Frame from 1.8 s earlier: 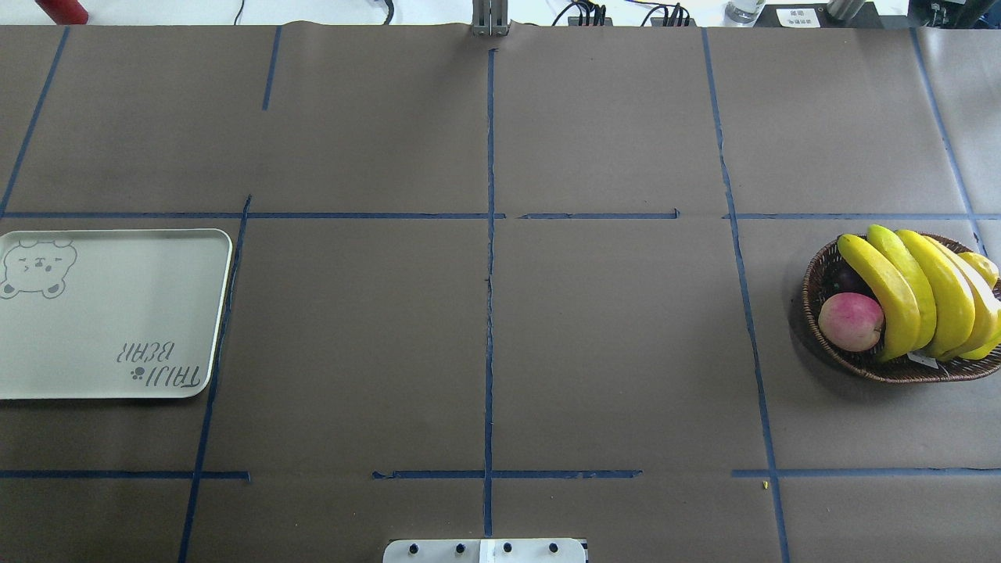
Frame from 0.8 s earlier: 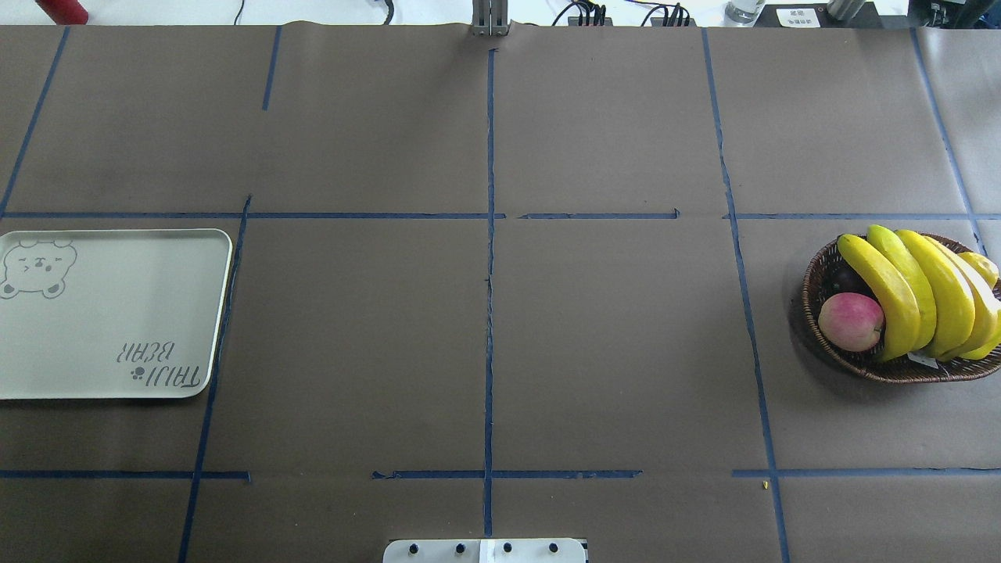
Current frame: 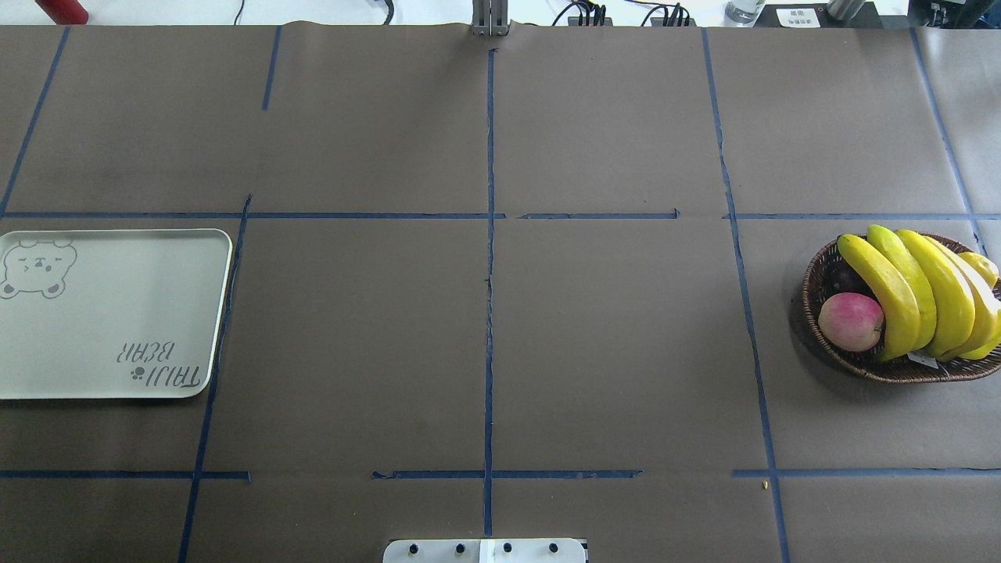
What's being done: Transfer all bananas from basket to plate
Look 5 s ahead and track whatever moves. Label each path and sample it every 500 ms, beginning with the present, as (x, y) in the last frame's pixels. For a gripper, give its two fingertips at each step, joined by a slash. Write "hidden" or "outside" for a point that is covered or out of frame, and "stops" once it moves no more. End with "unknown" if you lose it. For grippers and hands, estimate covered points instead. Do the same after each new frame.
robot's right gripper: outside outside outside outside outside outside (931, 268)/(987, 263) (895, 292)/(945, 288) (879, 299)/(924, 294) stops

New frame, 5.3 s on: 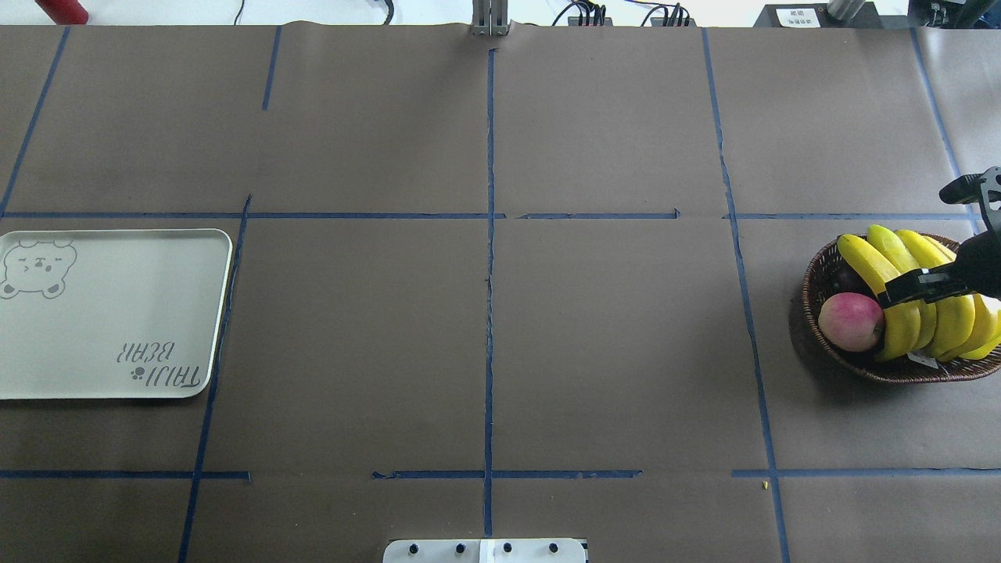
yellow banana: (885, 294) (885, 294) (882, 294) (916, 265) (848, 252) (717, 252) (586, 252) (521, 283) (489, 299) (478, 305) (475, 308)
robot's left gripper: outside outside outside outside outside outside outside (131, 156)/(169, 115) (297, 185)/(330, 121) (400, 242)/(437, 177) (454, 280)/(494, 219)
robot's right gripper: (881, 301)/(922, 296) (883, 301)/(918, 296) (890, 298)/(910, 295) (926, 271)/(946, 269) (927, 238)/(945, 238) (758, 197)/(777, 204) (587, 246)/(609, 253) (525, 297)/(548, 301) (487, 315)/(511, 318) (481, 320)/(505, 323) (476, 324)/(500, 327)

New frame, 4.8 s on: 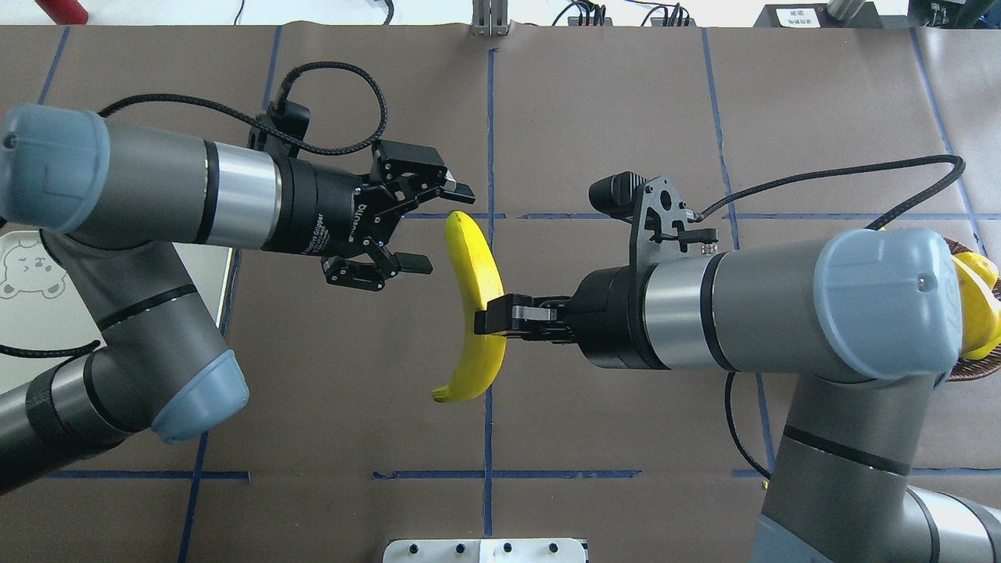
yellow banana: (475, 308) (475, 308) (464, 303) (433, 287) (402, 271) (242, 272) (70, 278) (20, 286) (8, 290) (13, 292) (18, 294)
robot's left gripper: (433, 263)/(472, 200) (462, 286)/(501, 227) (478, 274)/(496, 249) (474, 265)/(488, 245) (408, 231)/(426, 217) (253, 232)/(273, 224) (59, 245)/(80, 240) (10, 261)/(32, 256) (10, 266)/(31, 260) (12, 266)/(33, 260) outside/(49, 252)
robot's right gripper: (478, 324)/(503, 326) (475, 323)/(500, 326) (475, 323)/(501, 325) (462, 318)/(528, 325) (470, 317)/(538, 325) (520, 285)/(585, 302) (621, 245)/(688, 258) (646, 239)/(715, 248) (647, 239)/(716, 247) stops

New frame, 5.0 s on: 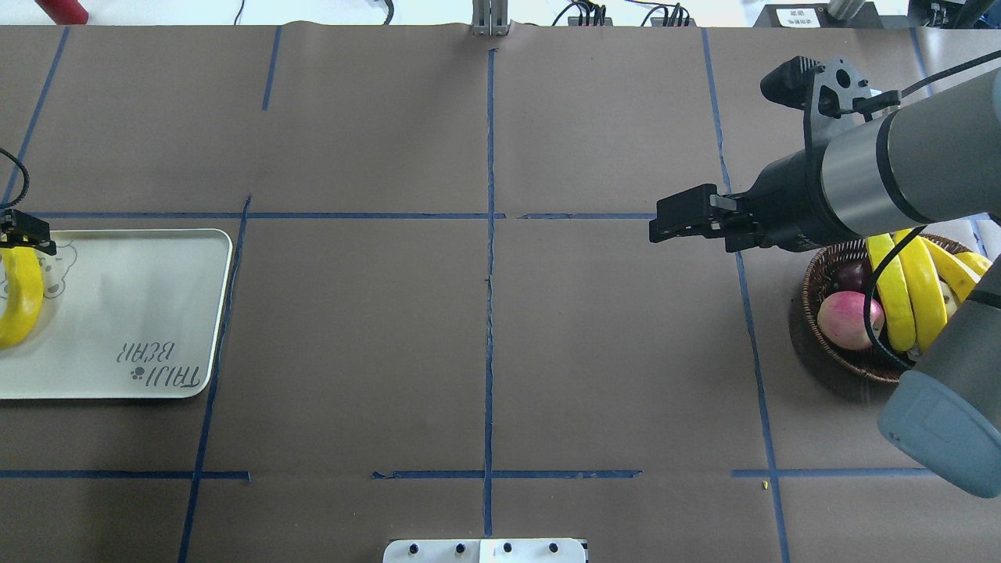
robot's left gripper: outside/(50, 251) (40, 241)/(95, 221) (98, 221)/(150, 194) (177, 232)/(227, 200) (210, 239)/(260, 206) stops
robot's right gripper: (654, 234)/(723, 243) (721, 247)/(788, 247) (844, 274)/(911, 265) (896, 298)/(962, 282) (913, 308)/(975, 292) (922, 312)/(970, 300) (908, 305)/(955, 293) (910, 305)/(957, 293) (917, 308)/(960, 295) stops

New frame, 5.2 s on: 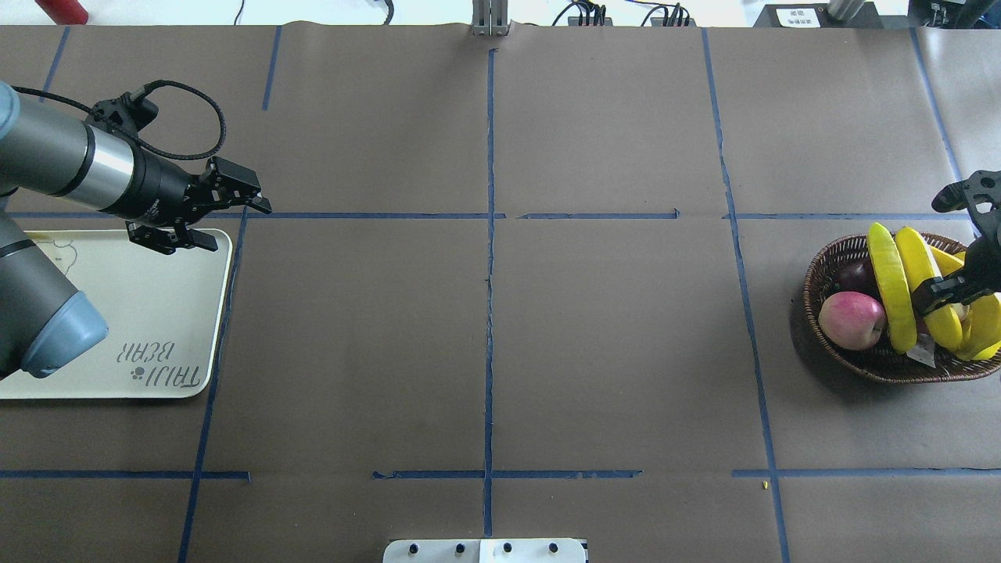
yellow banana: (929, 288) (936, 279) (965, 252) (847, 259) (729, 265) (611, 272) (564, 294) (519, 317) (507, 323) stops
robot's left gripper: (218, 242)/(267, 209) (218, 243)/(268, 209) (219, 243)/(268, 209) (247, 228)/(295, 190) (299, 205)/(345, 156) (345, 205)/(389, 144) (407, 217)/(455, 156) (460, 268)/(512, 214) (479, 305)/(535, 254) (486, 306)/(536, 261) (506, 298)/(530, 276)
robot's right gripper: (919, 310)/(962, 298) (921, 303)/(949, 296) (958, 277)/(988, 270) (898, 239)/(924, 237) (744, 224)/(764, 228) (606, 292)/(622, 295) (517, 344)/(533, 344) (500, 354)/(517, 353) stops

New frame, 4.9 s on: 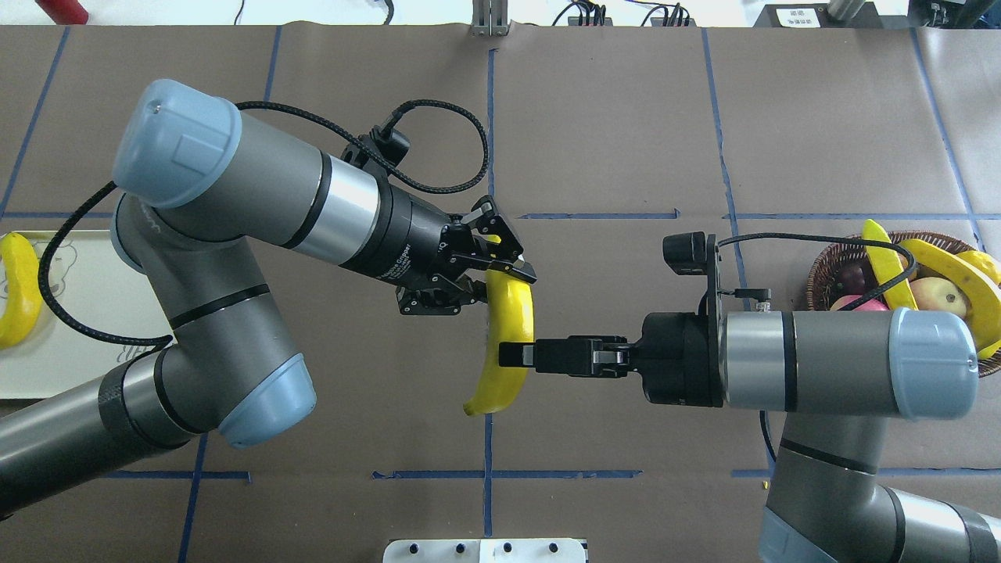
yellow banana: (507, 324) (507, 322) (433, 280) (283, 256) (161, 287) (79, 318) (62, 322) (58, 313) stops
robot's left gripper: (506, 298)/(530, 276) (498, 294)/(520, 274) (431, 238)/(450, 218) (279, 224)/(298, 211) (121, 273)/(143, 265) (67, 298)/(90, 291) (50, 297)/(74, 291) (42, 291)/(79, 283) (30, 272)/(93, 256) (66, 251)/(130, 227) (129, 251)/(189, 219)
robot's right gripper: (501, 352)/(518, 351) (507, 352)/(542, 351) (534, 335)/(570, 337) (641, 232)/(686, 248) (756, 212)/(810, 212) (821, 206)/(877, 201) (833, 204)/(889, 200) (836, 203)/(893, 199) (852, 203)/(909, 199) (931, 235)/(988, 226) (998, 285)/outside

